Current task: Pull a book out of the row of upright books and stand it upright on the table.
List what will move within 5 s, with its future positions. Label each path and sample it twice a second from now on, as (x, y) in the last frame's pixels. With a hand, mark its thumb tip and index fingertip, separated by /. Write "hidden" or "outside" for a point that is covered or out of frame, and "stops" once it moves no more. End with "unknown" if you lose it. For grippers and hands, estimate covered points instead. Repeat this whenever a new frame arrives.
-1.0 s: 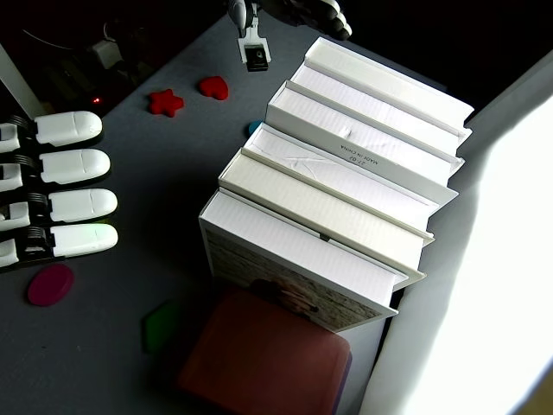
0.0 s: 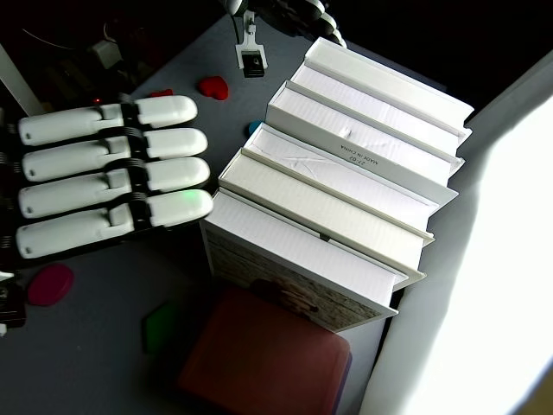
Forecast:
white book with dark picture cover: (320, 211) (320, 211) (291, 187) (259, 164) (226, 143) (226, 143) (226, 143) (226, 143) (224, 144) (187, 142) (144, 137)
book with cream pages: (307, 238) (307, 238) (306, 238) (306, 238) (307, 238) (307, 238) (307, 238) (307, 238) (306, 239) (295, 259) (295, 257)
white book with brown photo cover: (291, 261) (291, 261) (290, 262) (290, 262) (291, 261) (291, 261) (291, 261) (291, 261) (290, 262) (278, 285) (278, 284)
left robot hand: (95, 216)/(212, 203) (177, 210)/(296, 201) (146, 172)/(265, 142) (114, 150)/(227, 114) (82, 138)/(182, 105) (60, 99)/(171, 61) (110, 135)/(210, 32) (99, 143)/(217, 19) (144, 155)/(200, 83) (104, 149)/(166, 69) (60, 121)/(113, 58)
right robot hand: (232, 15)/(345, 48) (235, 23)/(341, 48) (236, 26)/(340, 46) (237, 27)/(341, 46) (239, 27)/(344, 47) (237, 28)/(338, 45) (239, 30)/(339, 46) (239, 36)/(335, 41) stops

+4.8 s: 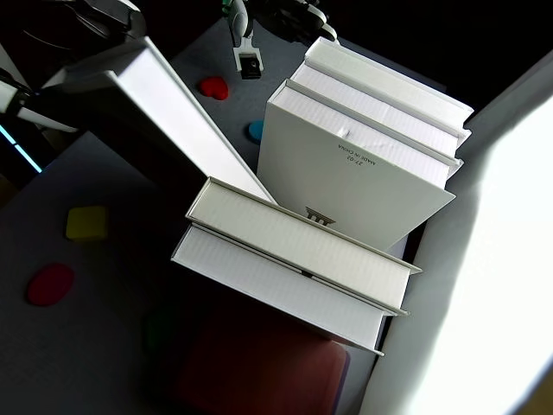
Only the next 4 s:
white book with dark picture cover: (158, 134) (122, 141) (136, 149) (141, 155) (156, 151) (190, 132) (213, 119) stops
book with cream pages: (295, 259) (296, 256) (296, 256) (297, 254) (300, 244) (304, 233) stops
white book with brown photo cover: (278, 285) (277, 283) (277, 283) (278, 281) (284, 271) (289, 259) stops
left robot hand: (77, 130)/(136, 54) (35, 107)/(79, 66) (68, 103)/(126, 73) (71, 117)/(187, 66) (83, 113)/(236, 48) (101, 99)/(258, 25) (81, 88)/(246, 36) (55, 119)/(193, 97) (17, 164)/(128, 148)
right robot hand: (241, 36)/(336, 41) (242, 39)/(338, 48) (240, 43)/(334, 46) (244, 44)/(337, 46) (246, 42)/(339, 47) (246, 40)/(340, 47) (248, 41)/(342, 48) (242, 26)/(344, 39) (242, 10)/(347, 16)

